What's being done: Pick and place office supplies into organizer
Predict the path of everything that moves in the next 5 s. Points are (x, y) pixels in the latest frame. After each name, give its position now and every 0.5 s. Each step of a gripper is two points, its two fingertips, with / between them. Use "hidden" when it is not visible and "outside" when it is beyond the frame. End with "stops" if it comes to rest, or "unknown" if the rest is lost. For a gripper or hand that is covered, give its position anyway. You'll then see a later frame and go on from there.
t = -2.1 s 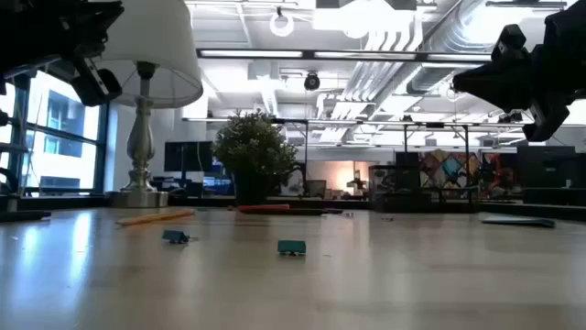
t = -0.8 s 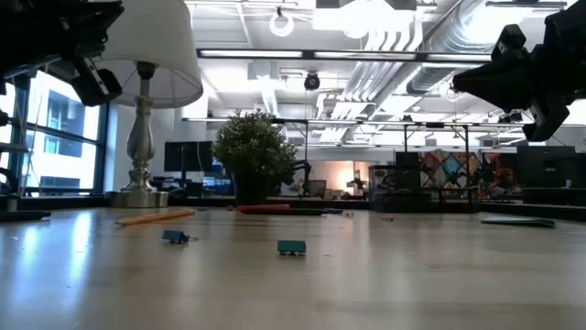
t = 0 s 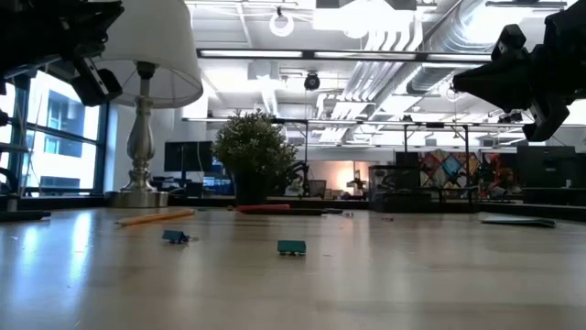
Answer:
robot's left gripper: (121, 7)/(121, 7) (91, 27)/(91, 27) (142, 57)/(142, 57) (148, 64)/(148, 63) (139, 11)/(139, 11) outside (210, 18)/(210, 18) (210, 13)/(210, 13) (203, 19)/(203, 19) stops
robot's right gripper: (453, 87)/(452, 85) (453, 87)/(452, 86) (459, 36)/(459, 36) outside (451, 39)/(450, 42) (428, 64)/(432, 74) (475, 131)/(485, 135) (487, 178)/(493, 179) (484, 203)/(487, 205) (495, 218)/(495, 218) (493, 210)/(493, 210)

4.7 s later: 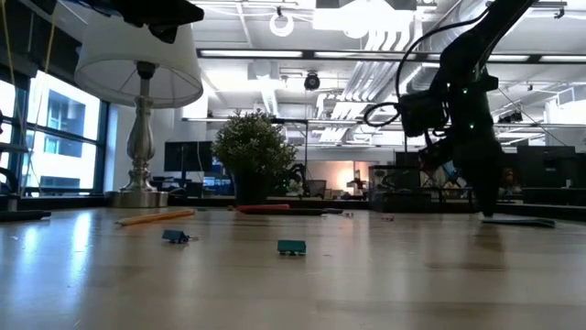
green sticky note pad: (517, 221) (517, 221) (517, 221) (517, 221) (517, 221) (517, 221) (517, 221) (517, 221) (517, 221) (517, 221) (534, 227)
robot's right gripper: (490, 215)/(491, 215) (509, 206)/(511, 206) (498, 197)/(507, 198) (509, 201)/(515, 196) (508, 201)/(515, 197) (507, 201)/(514, 197) (517, 199)/(531, 193) (494, 182)/(503, 180) (480, 196)/(486, 201) (491, 216)/(497, 220) (495, 217)/(496, 218)

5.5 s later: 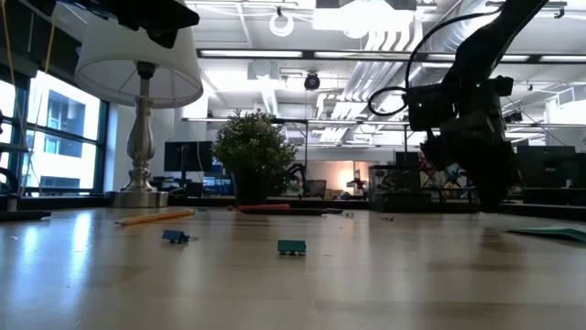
small pink binder clip: (388, 218) (388, 218) (388, 218) (388, 218) (388, 218) (388, 218) (388, 218) (389, 218) (390, 217) (395, 196) (403, 160)
robot's right gripper: (491, 209)/(492, 210) (392, 189)/(397, 193) (374, 177)/(375, 178) (384, 202)/(381, 202) (395, 205)/(372, 199) (399, 213)/(379, 209) (398, 213)/(383, 210) (399, 220)/(384, 217) (398, 220)/(391, 219) (387, 194)/(384, 194) (401, 144)/(401, 143)

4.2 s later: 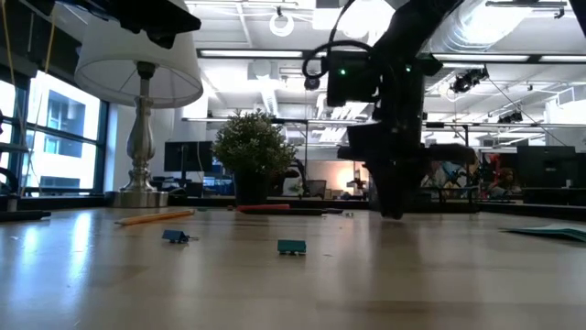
small pink binder clip: (390, 217) (398, 182) (406, 146) hidden hidden hidden hidden hidden hidden hidden hidden
robot's right gripper: (396, 215)/(392, 214) (387, 171)/(386, 170) (406, 143)/(406, 143) (409, 179)/(410, 179) (410, 183)/(411, 182) (407, 183)/(410, 182) (364, 163)/(367, 166) (340, 171)/(342, 172) (348, 206)/(350, 205) (350, 214)/(351, 213) (355, 217)/(355, 216)

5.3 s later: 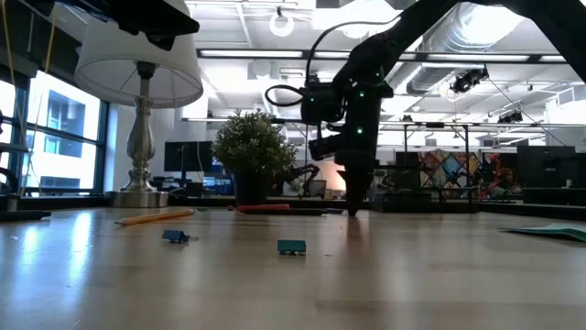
small pale binder clip: (351, 214) (384, 182) hidden hidden hidden hidden hidden hidden hidden hidden hidden
robot's left gripper: (199, 28)/(199, 28) (199, 28)/(199, 28) (199, 28)/(199, 28) (199, 29)/(199, 29) (199, 29)/(199, 29) (198, 31)/(198, 31) (190, 48)/(190, 48) (141, 109)/(141, 109) (149, 141)/(149, 142) (116, 142)/(119, 143) (42, 148)/(49, 151)
robot's right gripper: (360, 216)/(361, 215) (391, 173)/(391, 173) (401, 175)/(402, 175) (400, 175)/(402, 174) (382, 173)/(387, 174) (334, 157)/(338, 160) (341, 137)/(339, 143) (345, 133)/(350, 127) (362, 142)/(366, 135) (363, 155)/(365, 149) (329, 156)/(333, 156)

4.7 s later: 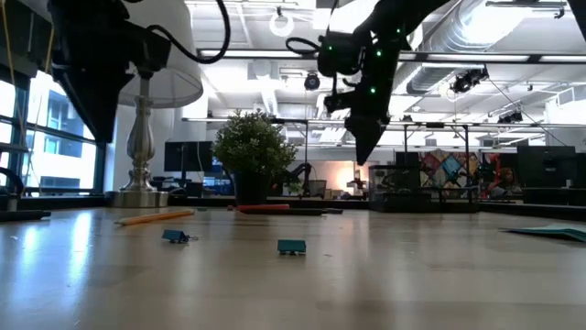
black pen: (20, 216) (22, 216) (24, 216) (27, 216) (110, 153) (234, 62) (284, 37) (288, 29) (287, 28) (281, 36) (282, 38)
robot's left gripper: (101, 141)/(105, 142) (2, 176)/(9, 181) outside/(5, 222) (6, 226)/(7, 226) (135, 144)/(135, 144) (257, 49)/(257, 49) (290, 3)/(290, 3) (292, 6)/(292, 6) (293, 7)/(293, 7) (294, 14)/(294, 14) (294, 15)/(294, 15)
robot's right gripper: (360, 164)/(362, 161) (320, 151)/(324, 152) (328, 156)/(331, 156) (329, 156)/(332, 157) (323, 153)/(326, 154) (349, 188)/(353, 189) (359, 71)/(358, 81) (350, 32)/(348, 44) (298, 31)/(297, 44) (285, 37)/(282, 50) (284, 25)/(281, 37)

